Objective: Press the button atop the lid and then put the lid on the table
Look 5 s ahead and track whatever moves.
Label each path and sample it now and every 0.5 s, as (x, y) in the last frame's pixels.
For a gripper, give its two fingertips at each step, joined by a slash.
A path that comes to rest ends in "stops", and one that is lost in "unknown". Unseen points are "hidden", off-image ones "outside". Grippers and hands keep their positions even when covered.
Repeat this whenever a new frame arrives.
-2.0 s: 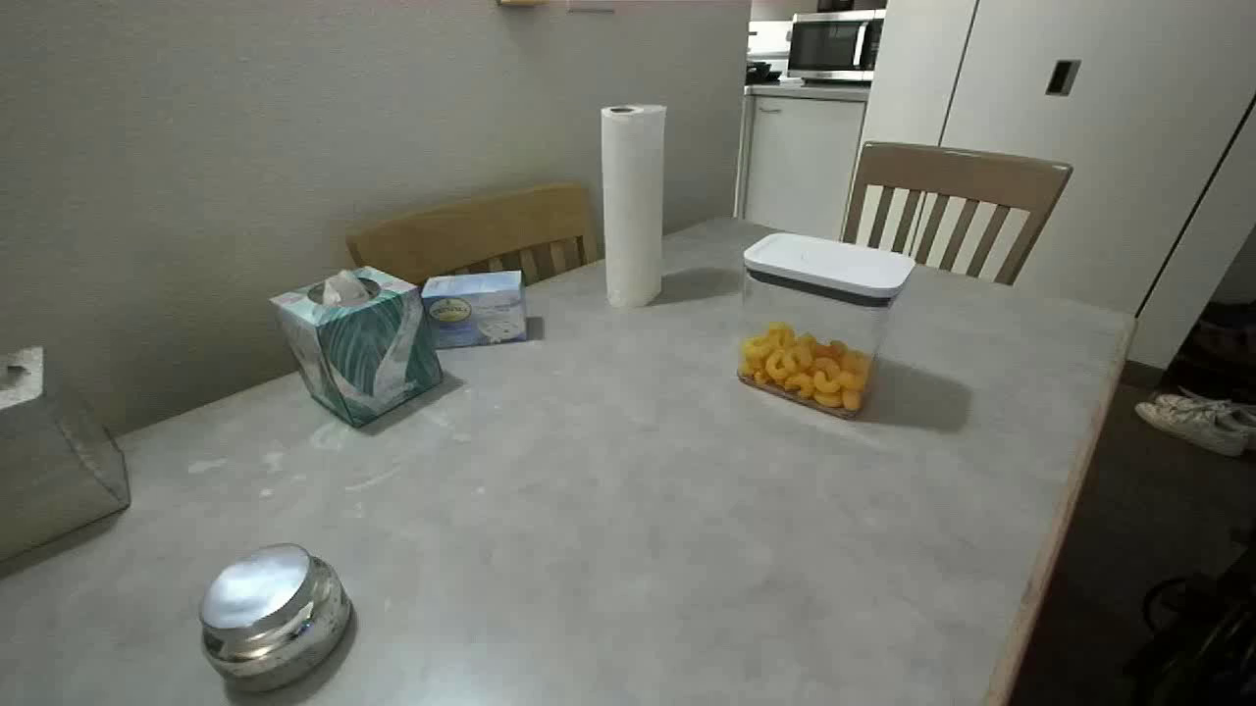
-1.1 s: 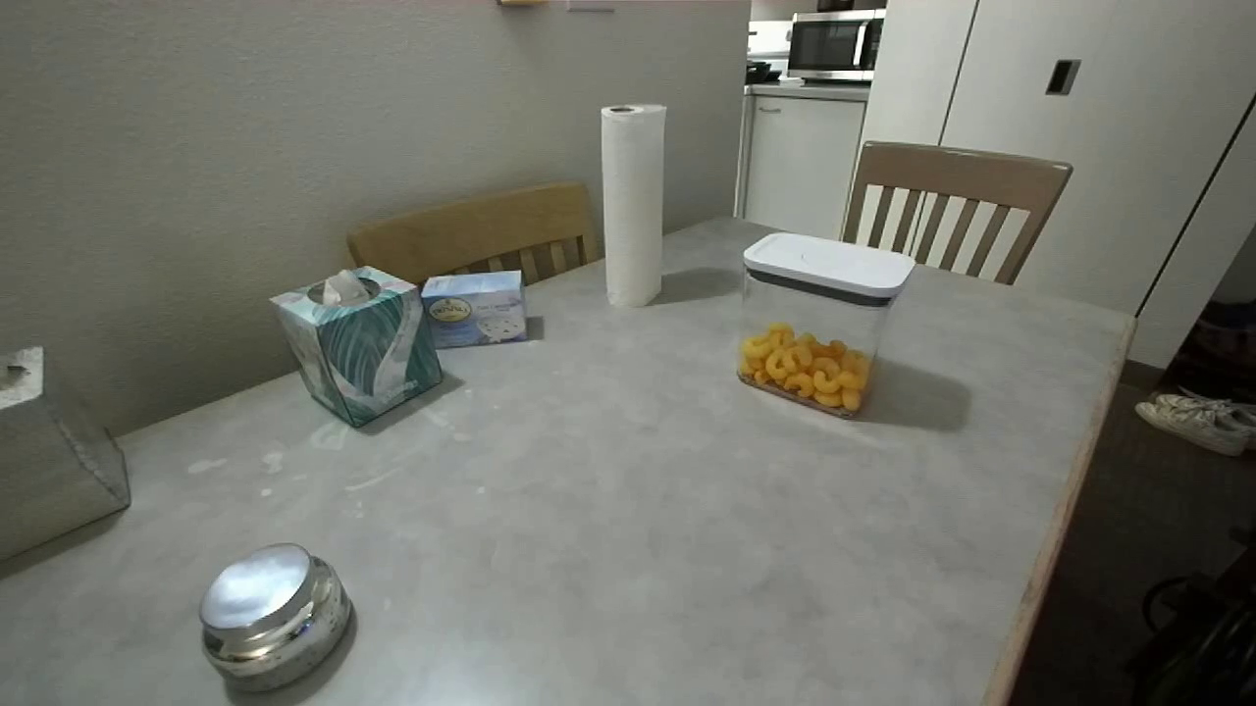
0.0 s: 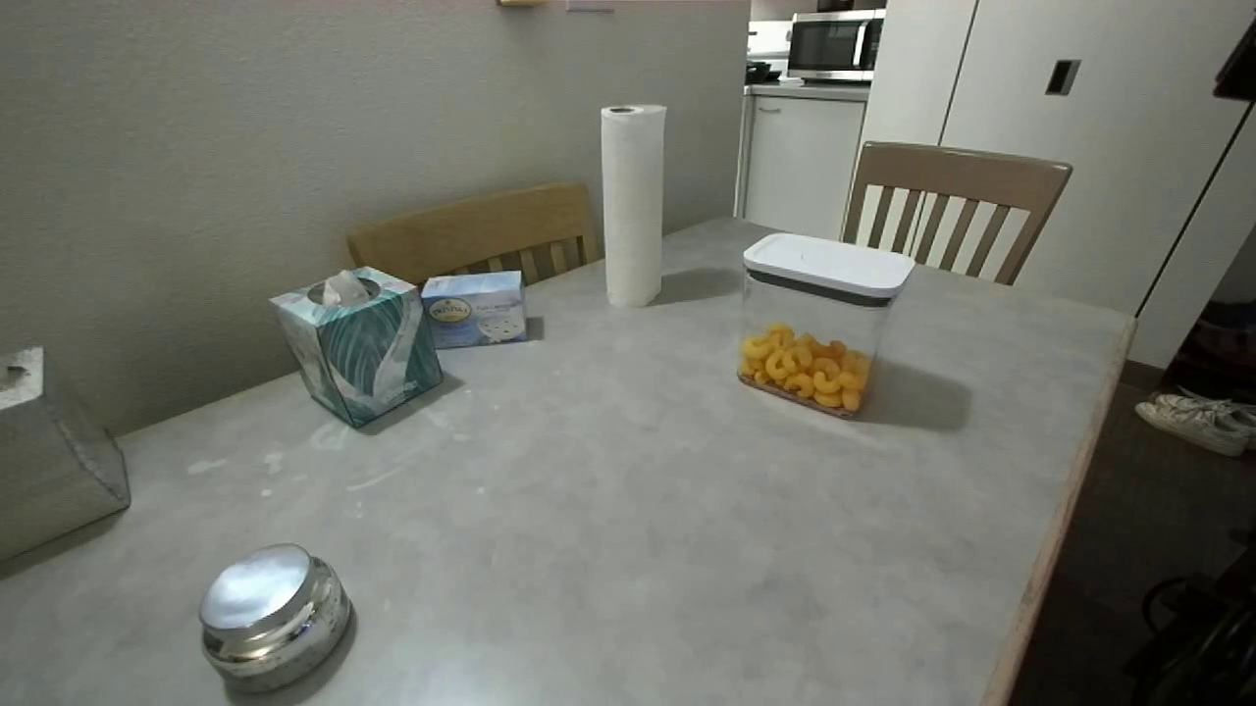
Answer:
gripper: (1230, 80)/(1235, 95) (1086, 41)/(1063, 74) (1003, 35)/(983, 60) (976, 35)/(968, 47) (955, 29)/(982, 12) (954, 54)/(988, 30) (948, 101)/(981, 70) (960, 103)/(999, 75) (954, 121)/(999, 100) (881, 140)/(881, 135) (836, 148)/(823, 141)

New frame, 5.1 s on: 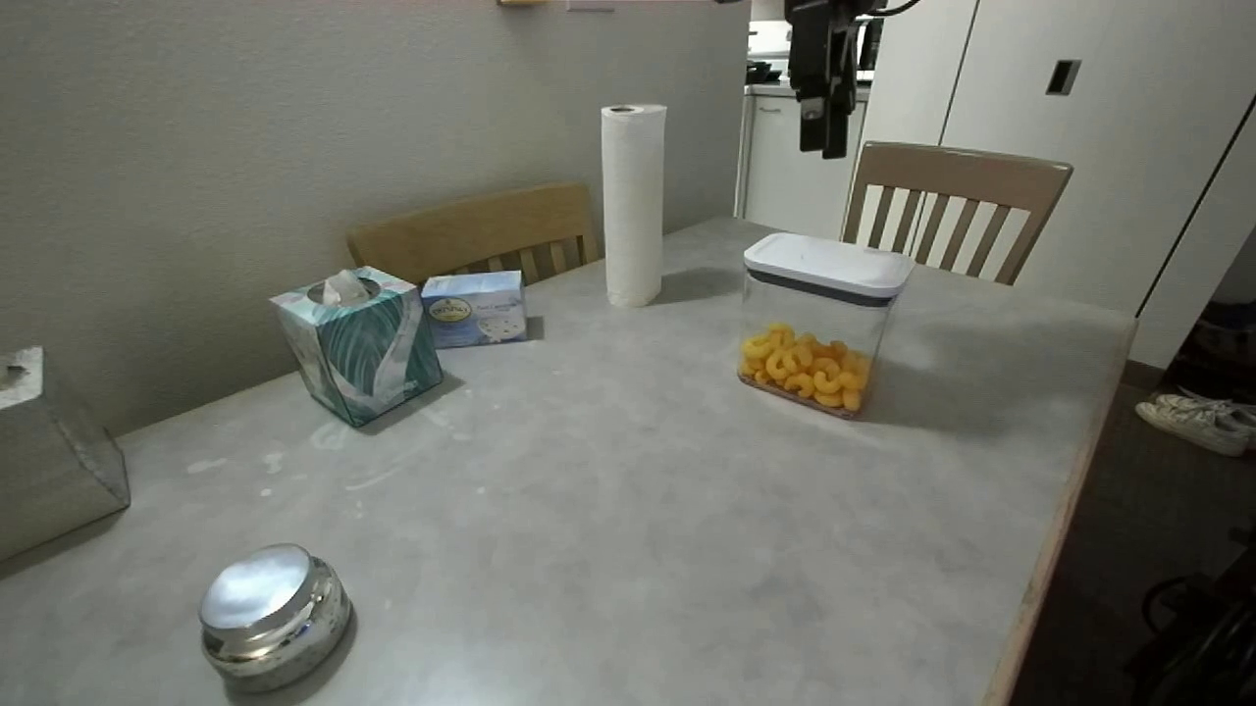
gripper: (833, 158)/(816, 152) (814, 212)/(801, 212) (834, 216)/(833, 216) (847, 215)/(847, 215) (824, 234)/(824, 234) (809, 255)/(808, 255) (799, 261)/(799, 261) (800, 256)/(800, 256) (805, 227)/(805, 227) (825, 262)/(825, 262) (851, 262)/(851, 262)

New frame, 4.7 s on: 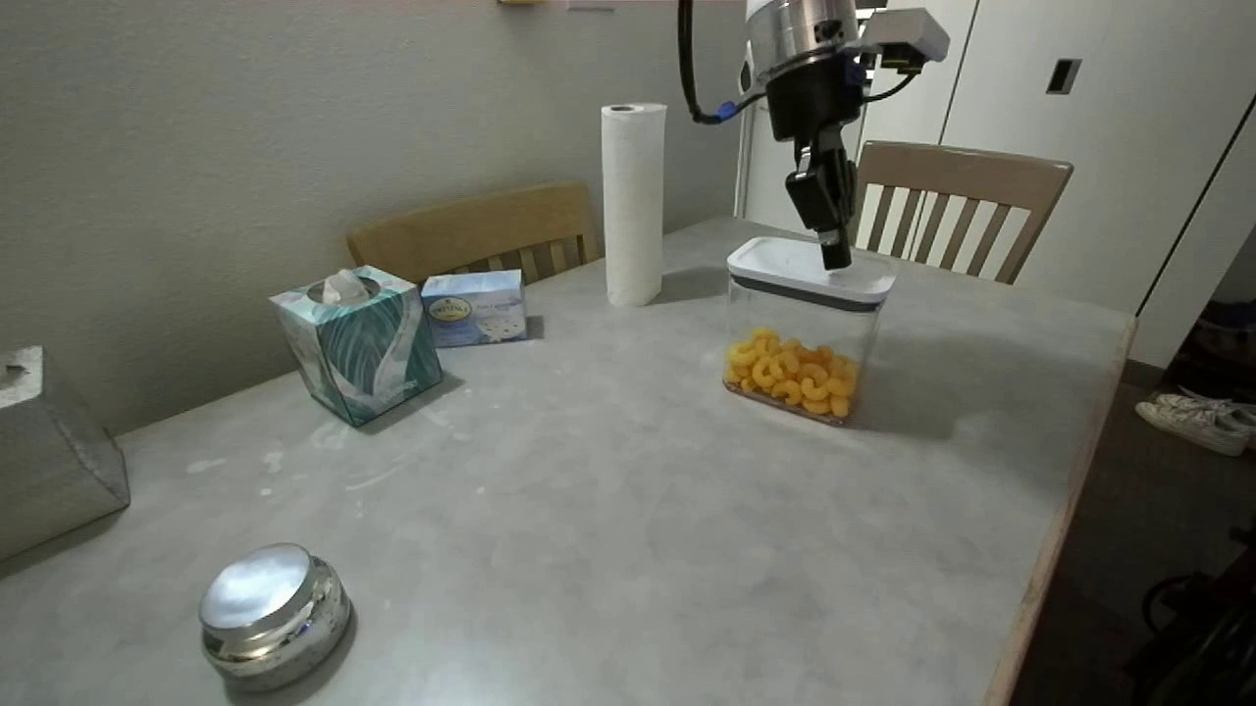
gripper: (836, 268)/(836, 268) (848, 259)/(848, 259) (829, 251)/(829, 251) (807, 245)/(807, 245) (799, 255)/(799, 255) (808, 260)/(808, 260) (818, 263)/(817, 264) (797, 273)/(796, 273) (777, 275)/(776, 276) (828, 241)/(828, 241) (838, 213)/(835, 216)

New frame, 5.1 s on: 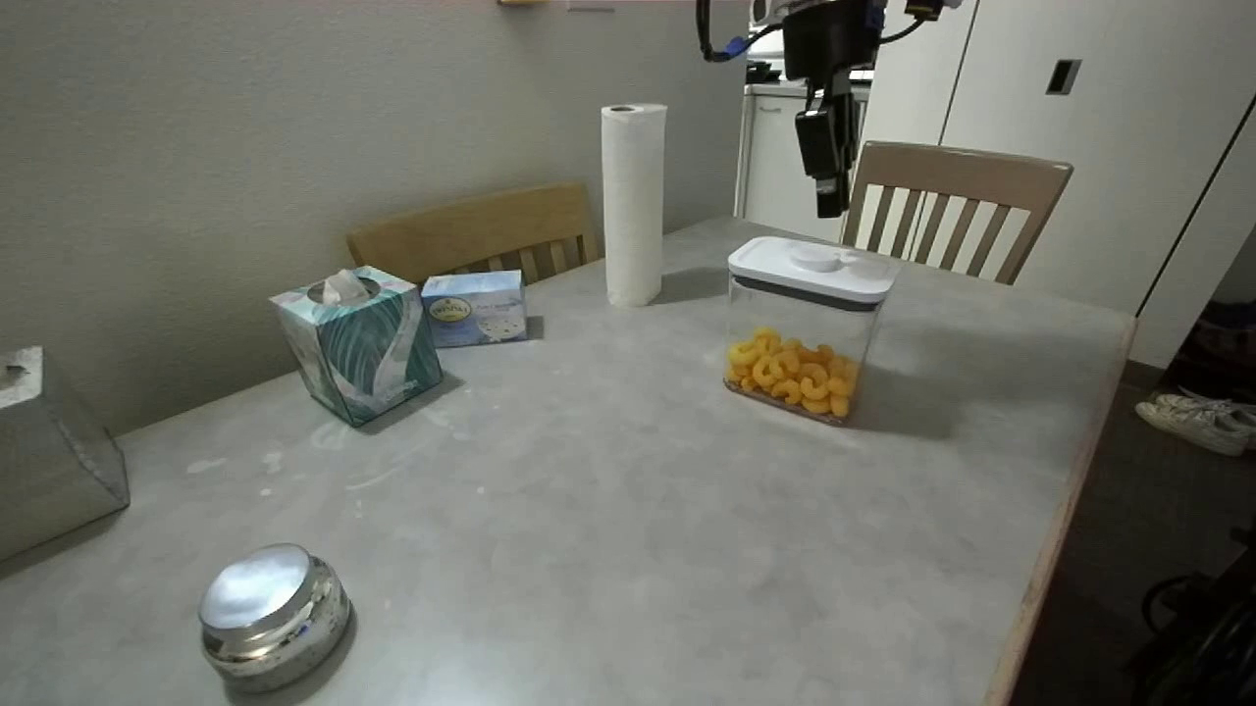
gripper: (835, 211)/(830, 217) (832, 225)/(817, 240) (843, 234)/(827, 250) (835, 226)/(818, 241) (811, 221)/(795, 237) (786, 236)/(771, 251) (791, 243)/(775, 259) (792, 247)/(776, 263) (803, 250)/(786, 267) (810, 249)/(792, 266) (817, 249)/(800, 268)

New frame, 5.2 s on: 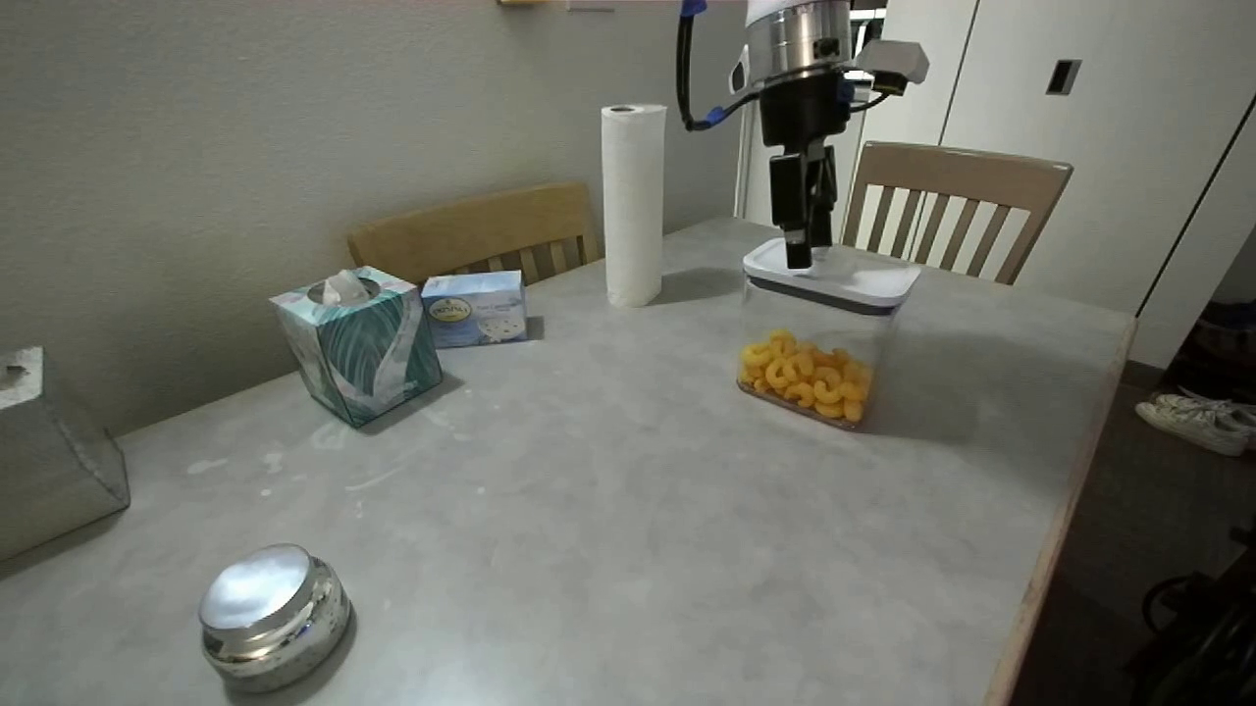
white push-button lid: (830, 277) (830, 278) (830, 280) (832, 269) (836, 250) (840, 231) (788, 239) (732, 248) (678, 268) (644, 355) (675, 398)
gripper: (819, 249)/(801, 268) (819, 251)/(800, 268) (817, 257)/(803, 267) (821, 257)/(805, 268) (833, 237)/(817, 248) (830, 206)/(813, 216) (777, 181)/(761, 191) (718, 202)/(702, 212) (671, 236)/(651, 246) (633, 314)/(606, 331) (693, 442)/(671, 467)

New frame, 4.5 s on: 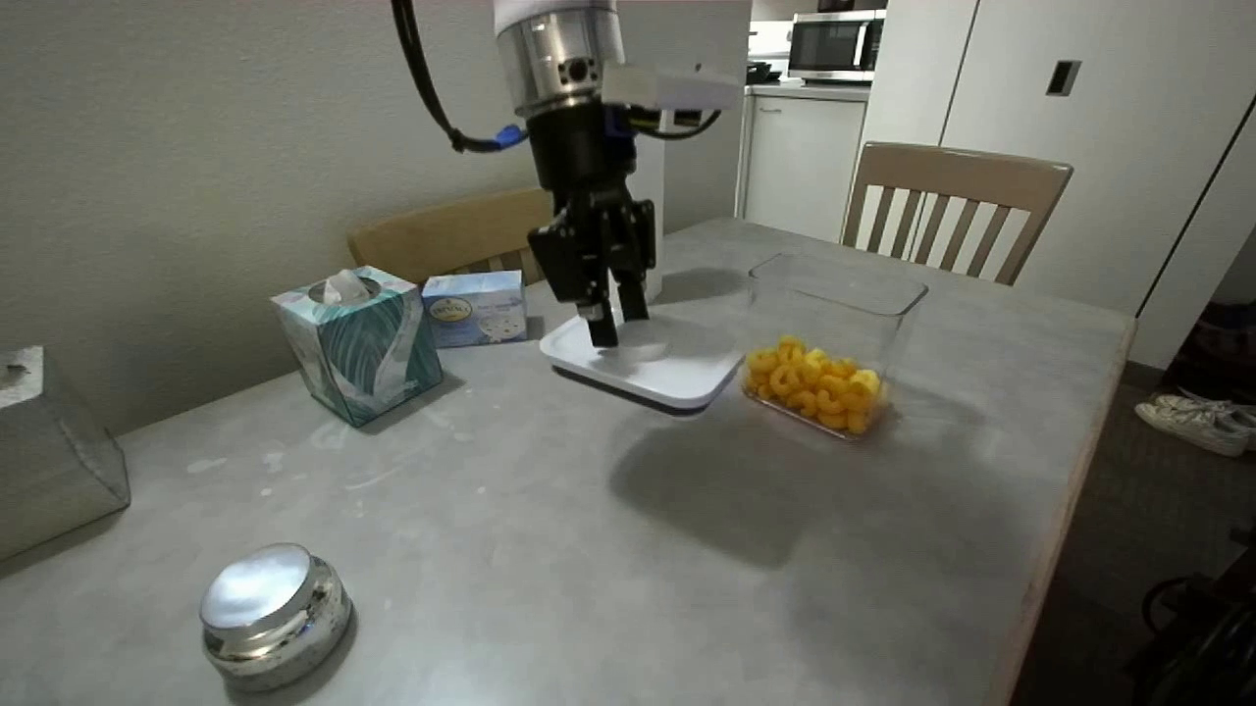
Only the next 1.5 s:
white push-button lid: (642, 361) (677, 401) (712, 440) (736, 467)
gripper: (634, 323)/(608, 341) (696, 442)/(673, 467) (730, 425)/(697, 456) (773, 363)/(727, 401)

